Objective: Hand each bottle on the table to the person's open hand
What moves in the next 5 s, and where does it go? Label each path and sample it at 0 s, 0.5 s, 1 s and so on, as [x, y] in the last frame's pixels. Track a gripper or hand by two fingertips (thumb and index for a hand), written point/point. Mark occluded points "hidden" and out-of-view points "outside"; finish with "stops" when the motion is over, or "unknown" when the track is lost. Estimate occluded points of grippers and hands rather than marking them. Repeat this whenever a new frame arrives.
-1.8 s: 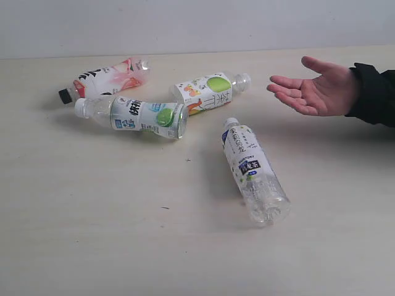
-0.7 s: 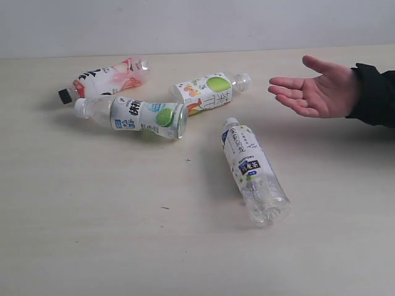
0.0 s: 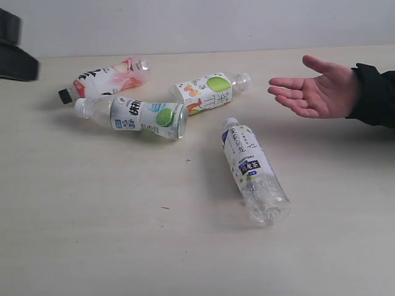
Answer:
clear Suntory tea bottle: [254, 171] [254, 171] [254, 171] [254, 171] [252, 172] [242, 172] [232, 168] [243, 134] [296, 82] [317, 70] [323, 74]
person's hand: [303, 58]/[269, 81] [302, 59]/[268, 83] [302, 59]/[269, 83] [302, 59]/[269, 83] [301, 59]/[268, 83] [301, 60]/[267, 83] [301, 60]/[267, 84] [300, 62]/[267, 85] [300, 64]/[267, 88] stops
robot's left gripper: [37, 76]/[38, 76] [190, 151]/[190, 152] [250, 136]/[253, 137] [239, 156]/[307, 163] [237, 163]/[298, 166] [223, 174]/[276, 182] [219, 176]/[260, 183] [226, 142]/[271, 145] [291, 102]/[344, 89] [334, 55]/[387, 27] [322, 101]/[362, 78]

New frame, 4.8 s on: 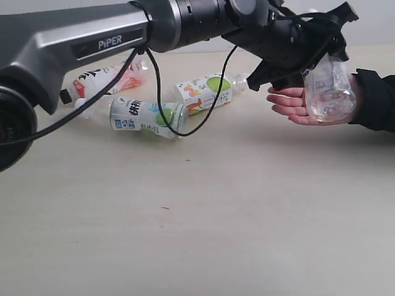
clear Suntory tea bottle: [323, 69] [323, 81] [322, 89] [321, 89] [326, 86] hidden hidden hidden hidden hidden hidden
person's hand: [301, 65]/[268, 90] [302, 65]/[270, 90] [303, 65]/[271, 90] [303, 64]/[273, 89] [307, 59]/[284, 73] [370, 40]/[361, 53] outside outside [346, 43]/[340, 64] [303, 60]/[269, 84] [303, 60]/[270, 85]
robot's left gripper: [323, 84]/[367, 59] [320, 108]/[360, 86] [325, 105]/[364, 82] [320, 108]/[370, 77] [312, 93]/[365, 59] [277, 81]/[299, 81] [219, 101]/[220, 102] [99, 92]/[100, 93] [59, 101]/[59, 102] [64, 96]/[64, 96] [96, 54]/[97, 55]

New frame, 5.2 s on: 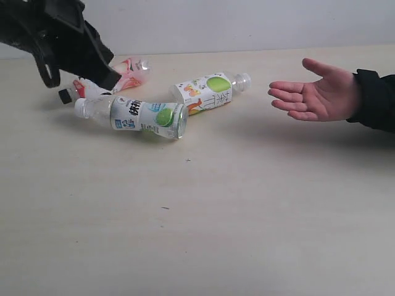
lime-label bottle with white cap: [133, 116] [133, 116] [133, 116] [133, 116] [133, 116] [130, 118] [123, 111] [132, 91] [218, 79] [285, 60] [328, 46]
person's hand: [303, 60]/[270, 85] [302, 62]/[268, 87] [301, 63]/[268, 88] [302, 63]/[268, 89] [302, 64]/[268, 90] stops
robot's left gripper: [111, 58]/[111, 58] [121, 73]/[121, 74] [136, 72]/[121, 108] [144, 84]/[130, 123] [150, 98]/[137, 135] [147, 111]/[138, 134] [141, 113]/[134, 136] [134, 79]/[139, 104] [206, 77]/[234, 98] [306, 45]/[356, 27] [326, 47]/[365, 18]

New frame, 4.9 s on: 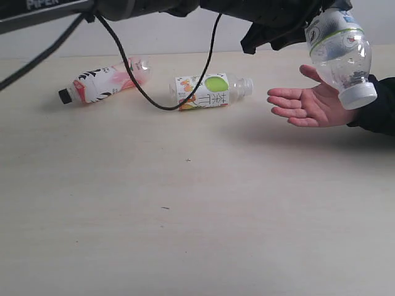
lime-label bottle with white cap: [330, 41] [319, 66] [311, 87] [314, 87] [318, 88] [325, 85] hidden hidden hidden hidden hidden
person's hand: [301, 67]/[268, 92] [301, 68]/[267, 93] [301, 69]/[267, 94] [301, 70]/[266, 95] [301, 70]/[266, 96] [310, 66]/[283, 87] outside outside outside [374, 13]/[338, 51] [305, 39]/[276, 60]
robot's left gripper: [328, 36]/[371, 5] [314, 85]/[346, 63] [311, 94]/[341, 72] [307, 98]/[348, 70] [310, 92]/[354, 64] [270, 70]/[310, 51] [228, 54]/[228, 54] [157, 61]/[157, 61] [126, 83]/[126, 84] [103, 68]/[104, 68] [98, 61]/[99, 61]

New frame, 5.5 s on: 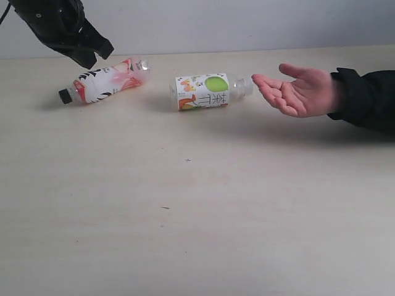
pink-label bottle with black cap: [107, 81] [107, 81] [107, 81] [107, 81] [107, 81] [107, 81] [107, 81] [107, 81] [106, 82] [105, 72] [140, 44]
person's hand: [280, 67]/[252, 76] [279, 67]/[251, 79] [279, 66]/[250, 79] [279, 66]/[249, 79] [279, 68]/[249, 81] [278, 69]/[249, 82] [278, 70]/[249, 83] [277, 72]/[248, 86] [276, 75]/[248, 89] [273, 78]/[247, 93] [271, 81]/[246, 95]
robot's left gripper: [95, 64]/[96, 64] [97, 60]/[98, 60] [100, 62]/[100, 62] outside [115, 26]/[115, 27] [117, 38]/[124, 54] [116, 53]/[129, 83] [112, 60]/[126, 90] [114, 69]/[123, 89] [105, 59]/[118, 77] [139, 42]/[161, 48]

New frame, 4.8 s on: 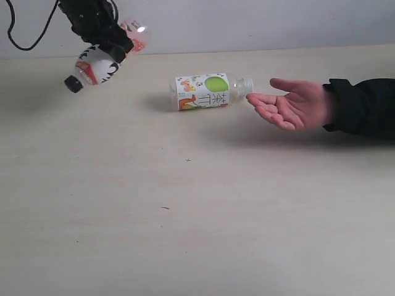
pink-label bottle with black cap: [108, 55] [187, 28] [224, 36] [261, 43] [297, 51] [298, 78] [301, 90] [306, 94] [308, 91] hidden hidden
person's hand: [270, 81]/[246, 96] [271, 80]/[246, 95] [274, 79]/[248, 94] [278, 77]/[250, 93] [281, 75]/[252, 92] [283, 72]/[252, 88] [285, 74]/[256, 90] [286, 76]/[259, 92] [283, 78]/[257, 92] outside outside
robot's left gripper: [111, 46]/[129, 60] [183, 34]/[206, 27] [218, 32]/[247, 28] [258, 20]/[297, 8] [288, 44]/[327, 29] [290, 74]/[324, 60] [296, 92]/[329, 77] [300, 97]/[341, 79] [293, 95]/[344, 75] [265, 40]/[319, 39] [243, 53]/[243, 53]

